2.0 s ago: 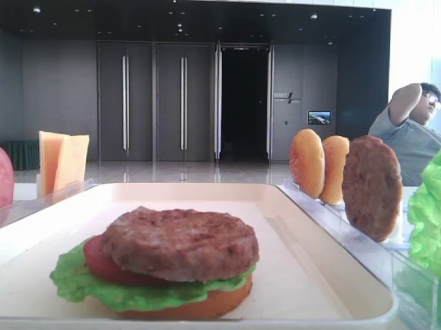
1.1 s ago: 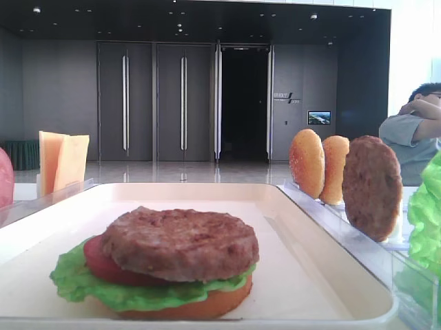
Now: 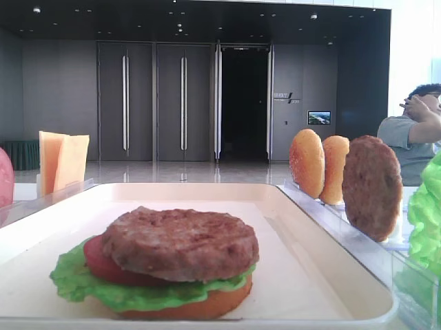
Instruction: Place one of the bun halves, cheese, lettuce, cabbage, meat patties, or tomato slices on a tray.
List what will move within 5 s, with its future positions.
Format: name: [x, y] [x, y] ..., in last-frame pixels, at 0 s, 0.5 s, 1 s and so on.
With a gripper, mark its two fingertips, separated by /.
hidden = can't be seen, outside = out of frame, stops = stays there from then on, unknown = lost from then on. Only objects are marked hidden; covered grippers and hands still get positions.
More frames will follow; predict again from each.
robot's left gripper: outside outside outside outside outside outside outside outside outside/[43, 86] [33, 102]/[82, 102] [46, 116]/[93, 115]

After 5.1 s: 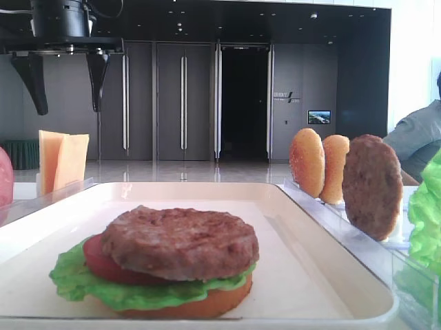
yellow cheese slice: [70, 166] [70, 166] [70, 166] [70, 166] [70, 166] [70, 167] [74, 170] [74, 169] [69, 168] [68, 167] [87, 140]
robot's left gripper: [46, 119]/[93, 118] [51, 129]/[99, 127] [55, 138]/[102, 134] [65, 138]/[111, 133] [62, 143]/[108, 139] [65, 154]/[106, 151] [77, 153]/[92, 152] [79, 153]/[80, 153] [66, 153]/[81, 153] [70, 153]/[75, 153] [90, 123]/[91, 123]

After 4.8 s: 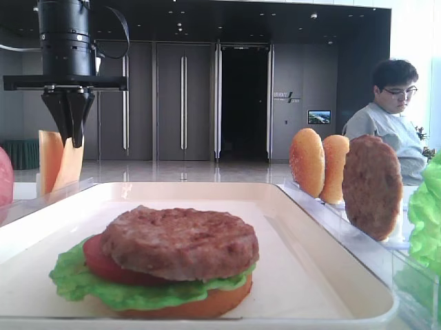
yellow cheese slice: [68, 167] [108, 110] [114, 97] [43, 67] [0, 49] hidden [69, 1] hidden hidden [151, 79] [159, 105]
robot's left gripper: [72, 151]/[74, 151] [104, 91]/[106, 91] [107, 76]/[108, 76] [16, 18]/[18, 18] outside outside outside outside outside [130, 71]/[132, 68] [164, 87]/[165, 84]

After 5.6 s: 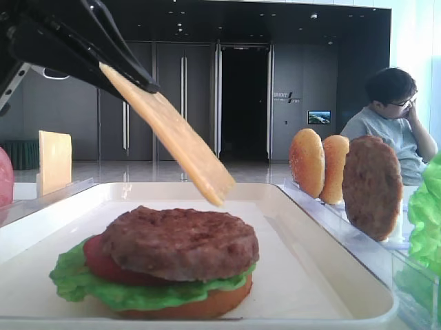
yellow cheese slice: [170, 135] [168, 141] [169, 153] [160, 172] [147, 181] [139, 191] [119, 217] [117, 220] stops
robot's left gripper: [152, 103]/[154, 100] [150, 108]/[152, 105] [150, 116]/[152, 113] [137, 134]/[140, 132] [118, 150]/[121, 148] [109, 160]/[129, 139] [43, 207]/[98, 163] [31, 206]/[96, 154] [68, 114]/[117, 76] [25, 47]/[64, 36] outside

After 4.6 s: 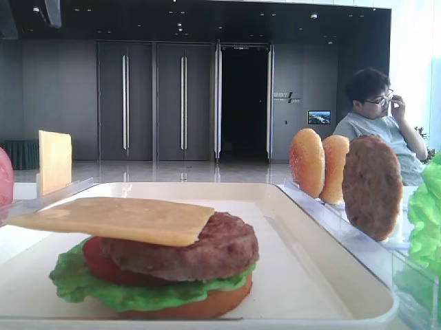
robot's left gripper: [12, 45]/[50, 35] outside outside outside stops

